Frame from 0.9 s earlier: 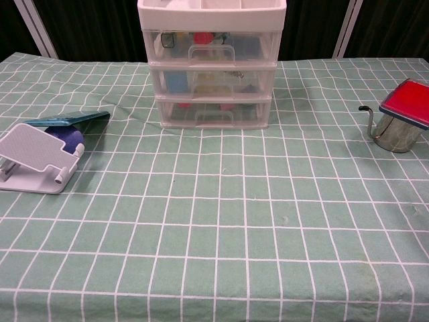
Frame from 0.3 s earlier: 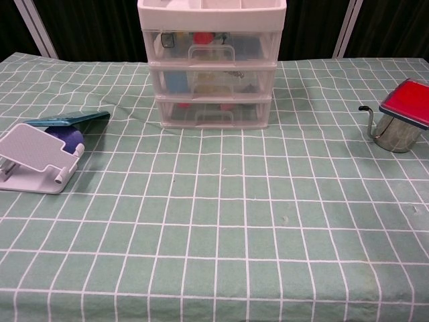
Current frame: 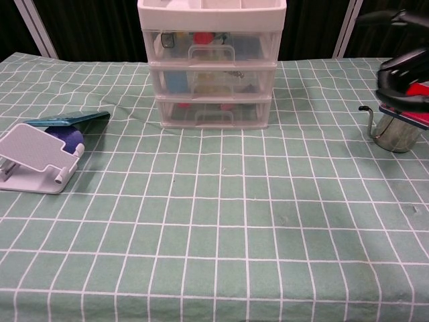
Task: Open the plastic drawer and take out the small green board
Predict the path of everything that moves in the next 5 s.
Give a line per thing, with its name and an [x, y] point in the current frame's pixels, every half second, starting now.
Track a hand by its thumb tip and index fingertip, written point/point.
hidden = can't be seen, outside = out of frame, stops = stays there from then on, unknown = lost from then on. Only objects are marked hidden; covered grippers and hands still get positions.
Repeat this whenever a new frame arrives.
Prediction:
clear plastic drawer: [212, 46] [212, 46] [212, 46] [212, 46] [208, 46] [208, 49] [208, 52] [208, 52] [208, 52] [205, 60] [205, 72]
small green circuit board: [221, 36] [221, 36] [221, 36] [221, 36] [217, 36] [216, 38] [217, 40] [217, 40] [217, 40] [217, 44] [217, 52]
five-fingered robot hand: [378, 94]/[357, 20] [275, 118]/[255, 46] [230, 122]/[209, 54] [217, 119]/[194, 56] [211, 118]/[187, 58] [215, 127]/[186, 64] [239, 146]/[204, 77] [289, 112]/[234, 29] [289, 97]/[232, 34] [289, 104]/[228, 62] [299, 123]/[229, 83]

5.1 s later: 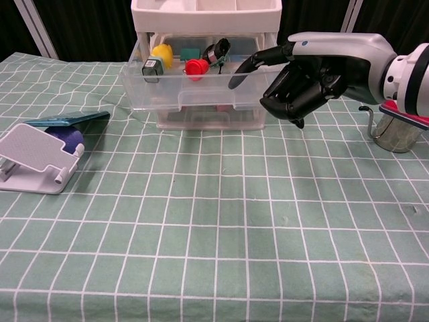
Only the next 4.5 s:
small green circuit board: [217, 54] [217, 54] [217, 54] [217, 54] [216, 55] [207, 53] [207, 38] [242, 53] [266, 118] [248, 179]
five-fingered robot hand: [301, 127]/[230, 87] [295, 79]/[247, 9] [254, 41]/[233, 1] [239, 52]/[204, 29] [234, 64]/[194, 47] [220, 64]/[192, 53] [214, 48]/[194, 40] [245, 64]/[229, 55] [271, 126]/[239, 107] [260, 187]/[192, 145]

